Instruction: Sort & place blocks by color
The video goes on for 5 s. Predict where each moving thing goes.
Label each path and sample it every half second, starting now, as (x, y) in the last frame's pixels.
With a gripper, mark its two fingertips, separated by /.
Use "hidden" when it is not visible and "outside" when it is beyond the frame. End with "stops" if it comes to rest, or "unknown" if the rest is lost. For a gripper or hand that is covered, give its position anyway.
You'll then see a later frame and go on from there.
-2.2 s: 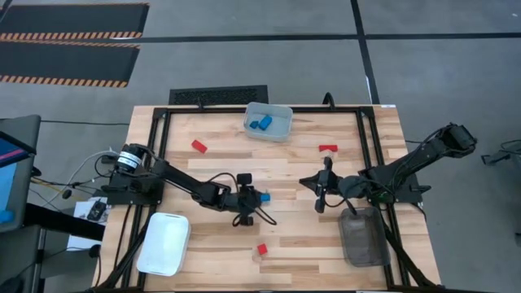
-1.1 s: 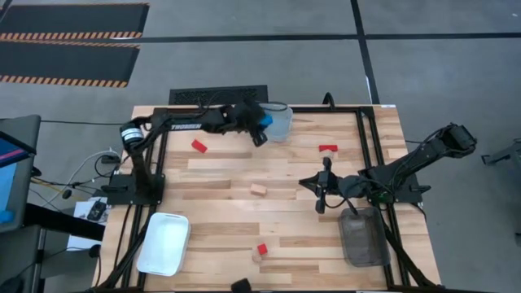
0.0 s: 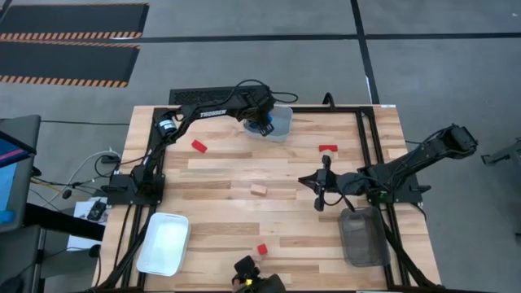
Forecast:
blue block: (268, 119) hidden (257, 117) stops
robot's left gripper: (260, 114)/(264, 120) (258, 111)/(264, 120) (251, 136)/(255, 143) (241, 176)/(242, 184) (235, 181)/(237, 189) (232, 182)/(235, 190) (232, 181)/(235, 189) (243, 182)/(245, 194) (251, 184)/(253, 197) (256, 178)/(257, 191) (256, 179)/(257, 192)
robot's right gripper: (298, 181)/(299, 179) (299, 182)/(300, 180) (301, 189)/(301, 186) (289, 190)/(289, 186) (258, 191)/(261, 179) (251, 194)/(253, 183) (253, 193)/(255, 185) (254, 194)/(257, 183) (269, 187)/(273, 175) stops

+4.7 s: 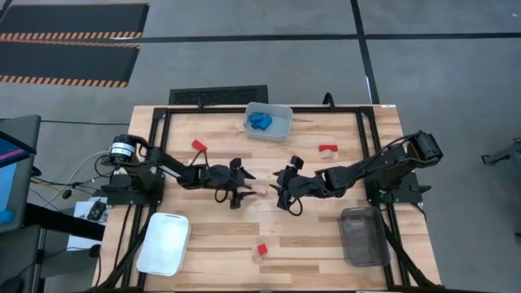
long wooden block: (258, 190) (258, 190) (271, 188) (283, 187) (303, 189) (333, 197) (353, 209) (352, 214) (353, 219) (363, 246) (367, 256)
robot's left gripper: (256, 179)/(257, 192) (256, 179)/(257, 192) (262, 184)/(262, 194) (274, 185)/(274, 190) (307, 180)/(307, 187) (340, 198)/(339, 205) (360, 209)/(358, 216) (355, 214)/(353, 220) (356, 210)/(355, 218) (357, 211)/(355, 223) (354, 203)/(353, 214)
robot's right gripper: (270, 185)/(273, 174) (269, 186)/(273, 175) (272, 189)/(275, 178) (285, 176)/(289, 165) (312, 166)/(315, 155) (322, 170)/(324, 160) (329, 169)/(330, 159) (329, 169)/(330, 159) (328, 170)/(329, 160) (327, 168)/(328, 159) (331, 160)/(334, 151)

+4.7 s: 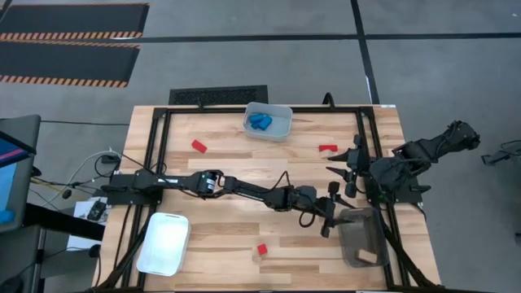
pale wooden block: (326, 154) (326, 154) (326, 154) hidden hidden hidden hidden hidden hidden hidden (293, 191)
robot's left gripper: (357, 209)/(354, 222) (348, 204)/(347, 211) (330, 206)/(330, 207) (296, 172)/(296, 173) (276, 179)/(277, 188) (268, 178)/(270, 191) (268, 178)/(270, 191) (269, 178)/(271, 190) (269, 178)/(271, 190) (271, 177)/(273, 190) (276, 189)/(275, 202)
robot's right gripper: (327, 167)/(329, 158) (336, 155)/(340, 147) (342, 157)/(347, 151) (334, 158)/(339, 151) (327, 158)/(329, 151) (328, 158)/(330, 147) (327, 157)/(329, 147) (324, 157)/(325, 151) (318, 165)/(319, 158) (301, 171)/(302, 164) (291, 197)/(289, 189)

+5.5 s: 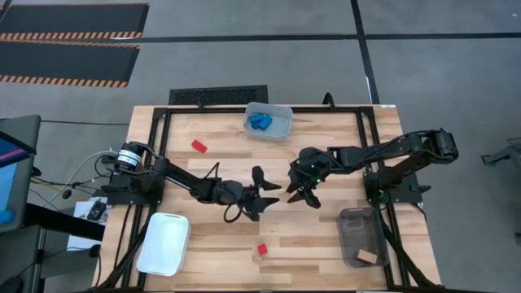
pale wooden block: (290, 196) (287, 197) (287, 199) (288, 199) hidden hidden (313, 198) (314, 199) stops
robot's left gripper: (282, 187)/(281, 198) (283, 194)/(282, 199) (283, 198)/(283, 200) (283, 200)/(283, 200) (283, 199)/(283, 199) (284, 198)/(284, 199) (286, 197)/(286, 197) (325, 208)/(325, 208) (344, 215)/(344, 215) (334, 199)/(331, 210) (327, 195)/(320, 211)
robot's right gripper: (288, 202)/(285, 195) (288, 203)/(285, 195) (287, 204)/(284, 197) (288, 205)/(285, 198) (288, 202)/(283, 192) (291, 199)/(287, 189) (307, 181)/(307, 170) (326, 161)/(328, 150) (329, 160)/(331, 149) stops

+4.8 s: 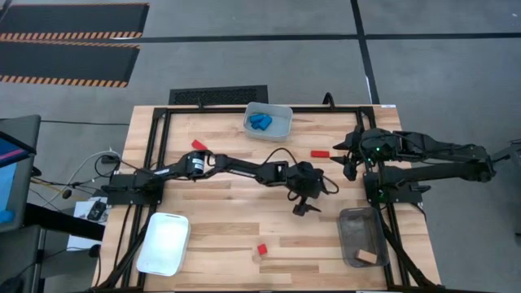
pale wooden block: (314, 202) (315, 203) (324, 203) (339, 208) (346, 213) (350, 219) (356, 225) stops
robot's left gripper: (329, 195)/(321, 211) (327, 200)/(321, 212) (327, 202)/(325, 207) (340, 195)/(338, 201) (354, 215)/(352, 222) (354, 209)/(350, 223) (334, 204)/(332, 211) (286, 207)/(286, 208) (261, 230)/(260, 234) (261, 227)/(259, 238) (254, 245)/(252, 256)
robot's right gripper: (330, 159)/(333, 148) (330, 158)/(333, 148) (330, 159)/(333, 148) (332, 159)/(335, 149) (330, 158)/(333, 147) (330, 158)/(333, 147) (330, 163)/(333, 153) (324, 171)/(325, 161) (295, 195)/(296, 184) (280, 208)/(280, 197) (281, 217)/(283, 207)

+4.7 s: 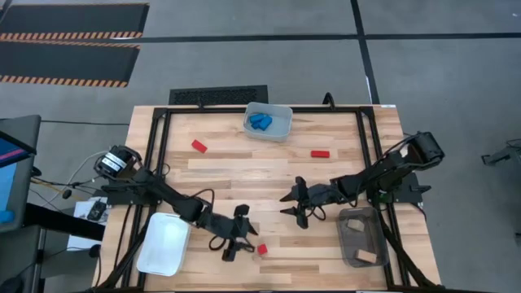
small wooden block: (256, 257) (256, 257) (256, 257) (256, 258) (257, 256) (261, 242) (265, 233) (281, 225) (313, 220) hidden hidden
robot's left gripper: (258, 236)/(255, 247) (255, 249)/(253, 260) (257, 253)/(254, 265) (259, 254)/(256, 264) (258, 260)/(257, 261) (261, 238)/(261, 240) (267, 227)/(268, 229) (267, 226)/(268, 230) (264, 219)/(265, 230) stops
robot's right gripper: (280, 212)/(280, 202) (279, 222)/(282, 212) (277, 225)/(280, 214) (277, 224)/(280, 213) (277, 225)/(279, 213) (276, 234)/(277, 221) (271, 236)/(271, 222) (269, 229)/(269, 226) (298, 220)/(298, 217) (348, 227)/(348, 225) (365, 237)/(366, 233)

